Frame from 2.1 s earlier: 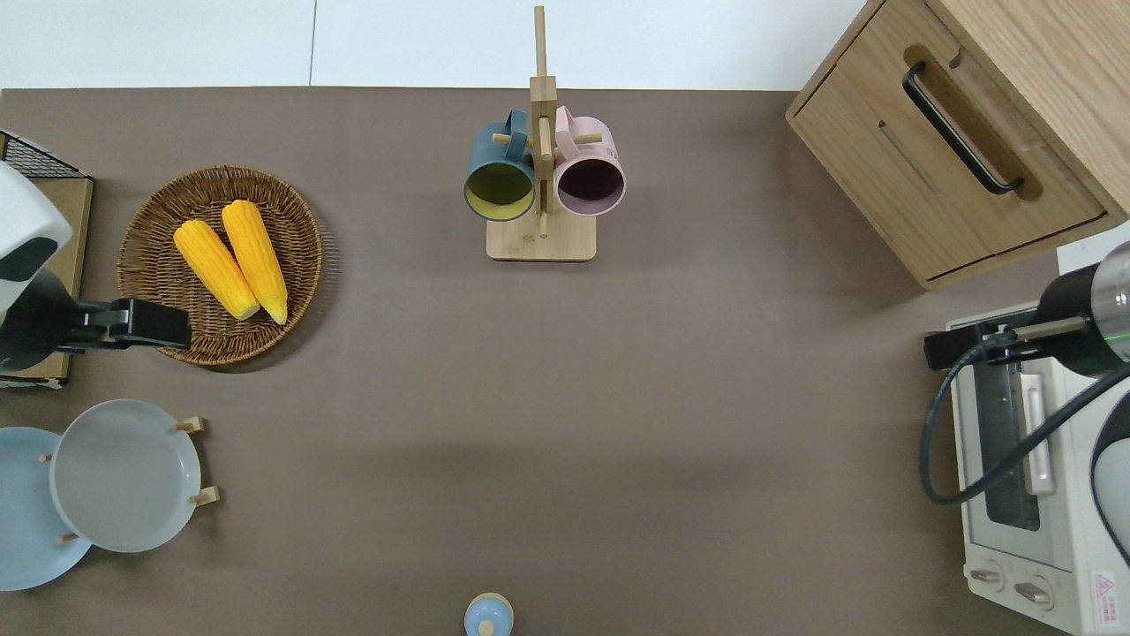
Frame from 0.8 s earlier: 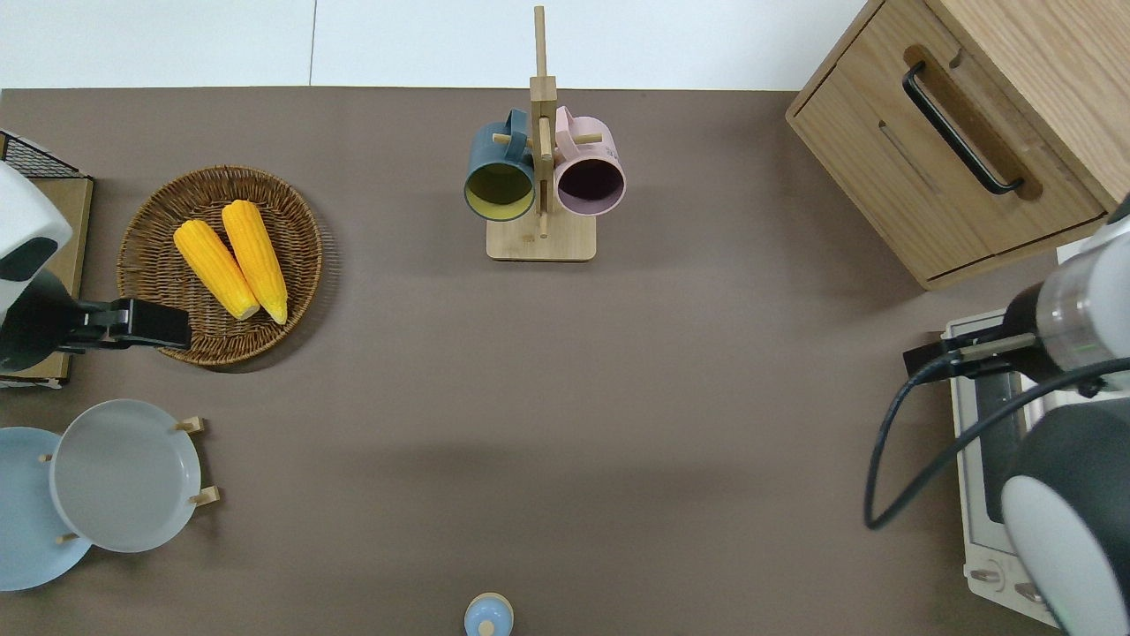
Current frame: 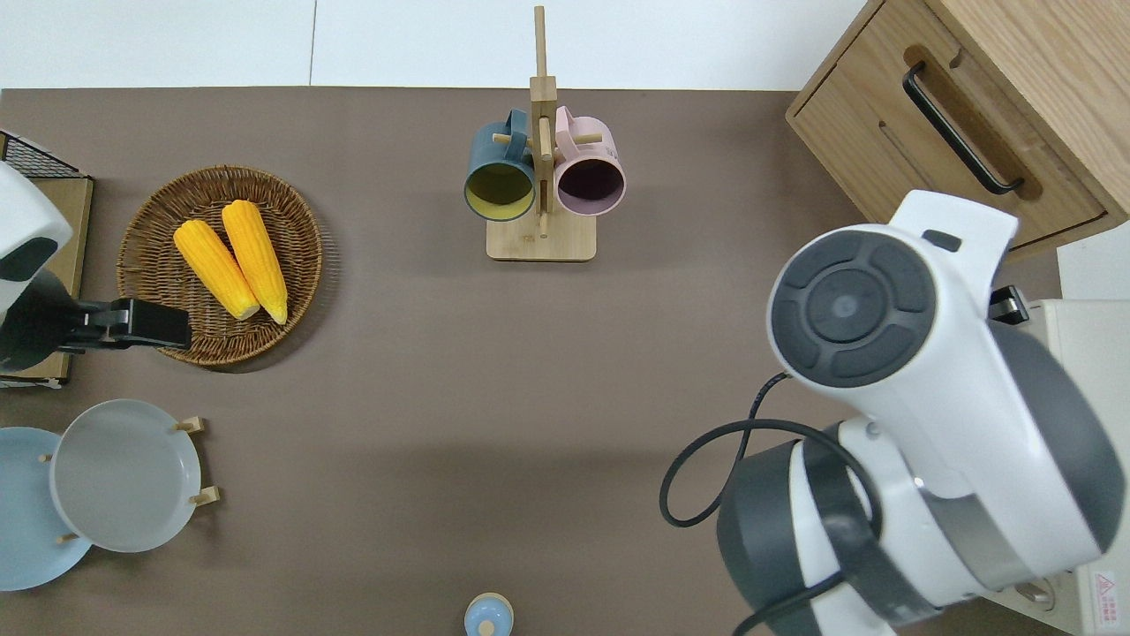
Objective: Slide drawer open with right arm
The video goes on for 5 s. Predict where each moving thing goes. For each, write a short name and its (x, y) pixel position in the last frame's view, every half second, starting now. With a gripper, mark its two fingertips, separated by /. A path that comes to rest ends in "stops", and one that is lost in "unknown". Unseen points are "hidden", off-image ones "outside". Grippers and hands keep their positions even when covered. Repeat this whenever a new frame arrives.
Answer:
wooden drawer with black handle: (1065, 69) (1065, 69) (1065, 69) (1065, 69) (1065, 69) (1065, 69) (1065, 69) (1065, 69) (1065, 69) (1063, 70) (1044, 83)
robot's right gripper: (987, 323)/(884, 357) (981, 288)/(887, 324) (939, 258)/(861, 295) (924, 235)/(857, 267) (948, 193)/(886, 226) (955, 171)/(895, 206) (994, 136)/(931, 174) (1006, 120)/(950, 157) (1017, 111)/(973, 141) (997, 122)/(979, 134) (981, 134)/(963, 145)

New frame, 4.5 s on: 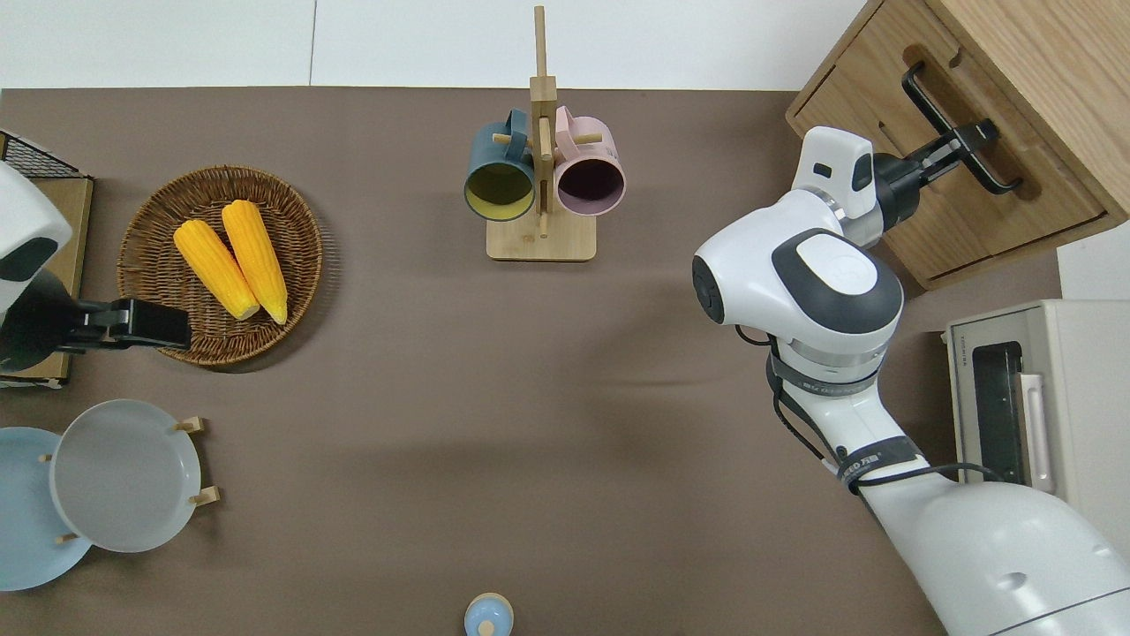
wooden drawer with black handle: (1065, 69) (1045, 82) (1025, 95) (999, 114) (973, 133) (943, 155) (914, 178) (891, 196) (884, 201) stops
small green carton: hidden hidden (989, 145) (967, 161) (941, 179) (909, 199) (881, 222) (861, 241) (854, 246) stops
robot's right gripper: (998, 121)/(980, 133) (982, 132)/(964, 144) (956, 152)/(939, 163) (922, 176)/(906, 187) (896, 196)/(881, 206) (863, 221)/(848, 230) (833, 247)/(819, 255) (805, 272)/(791, 279) (797, 286)/(784, 293) (803, 288)/(760, 309) (804, 292)/(756, 315)

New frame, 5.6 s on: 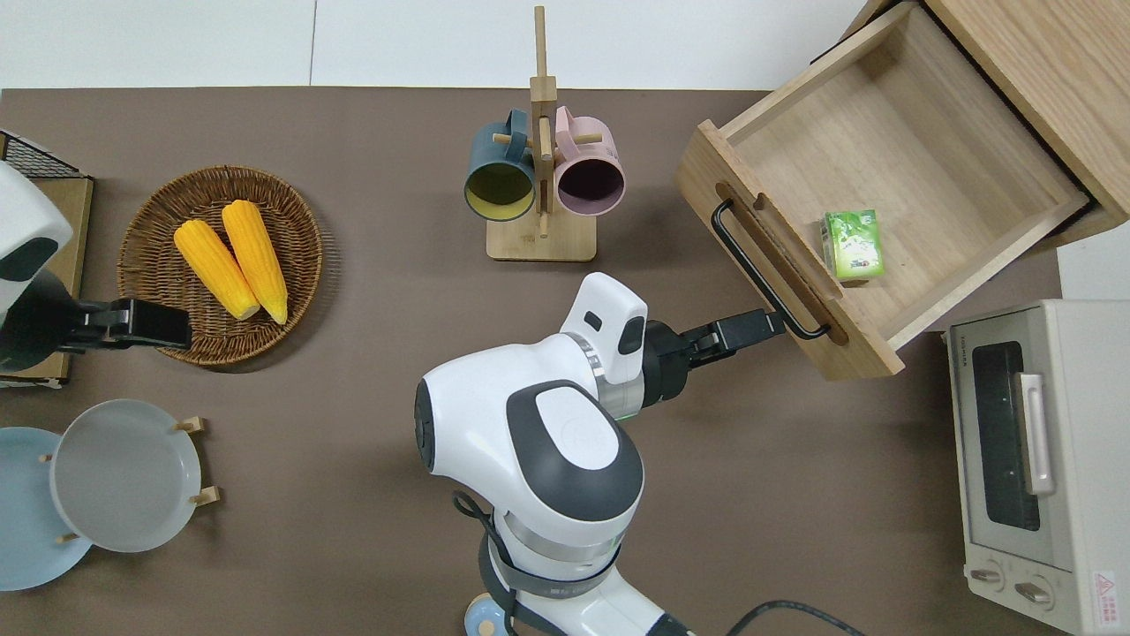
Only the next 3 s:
robot's right gripper: (782, 322)/(723, 345) (826, 337)/(736, 353) (943, 367)/(829, 377) (1011, 386)/(901, 388) (1055, 378)/(955, 377) (1061, 376)/(961, 373) (1057, 365)/(960, 361)

